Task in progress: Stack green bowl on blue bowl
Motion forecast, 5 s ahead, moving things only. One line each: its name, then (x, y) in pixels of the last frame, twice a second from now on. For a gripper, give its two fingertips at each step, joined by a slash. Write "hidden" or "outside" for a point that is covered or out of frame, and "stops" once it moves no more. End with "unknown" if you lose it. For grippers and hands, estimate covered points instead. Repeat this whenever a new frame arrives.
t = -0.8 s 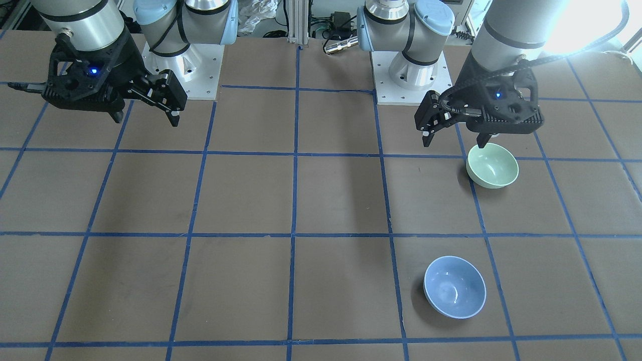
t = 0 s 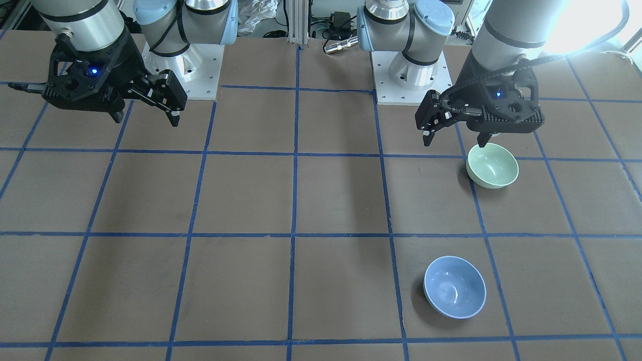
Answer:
green bowl: (493, 166) (493, 166) (493, 166) (493, 166) (493, 166) (493, 166) (493, 166) (493, 166) (493, 166) (503, 188) (492, 235)
robot's left gripper: (476, 144)/(427, 144) (480, 144)/(431, 142) (518, 150)/(471, 144) (550, 156)/(510, 151) (540, 162)/(507, 160) (525, 163)/(494, 163) (522, 163)/(494, 164) (508, 166)/(501, 166) (517, 168)/(515, 168) (521, 191)/(520, 191) (517, 243)/(516, 243)

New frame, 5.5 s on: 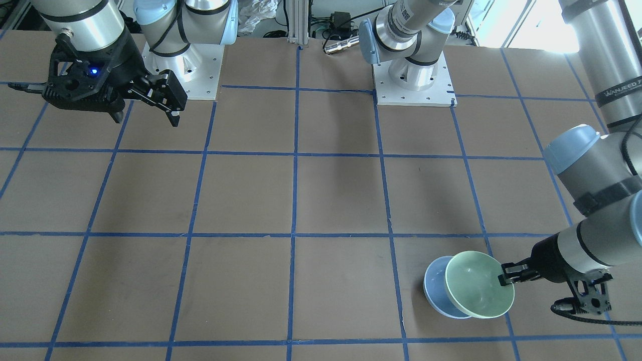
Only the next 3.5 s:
green bowl: (480, 285) (472, 285) (464, 286) stops
robot's left gripper: (502, 280)/(500, 280) (489, 283)/(487, 283) (489, 277)/(486, 277) (501, 272)/(480, 275) (497, 252)/(457, 255) (474, 188)/(427, 190) (460, 152)/(411, 152) (462, 145)/(413, 144)

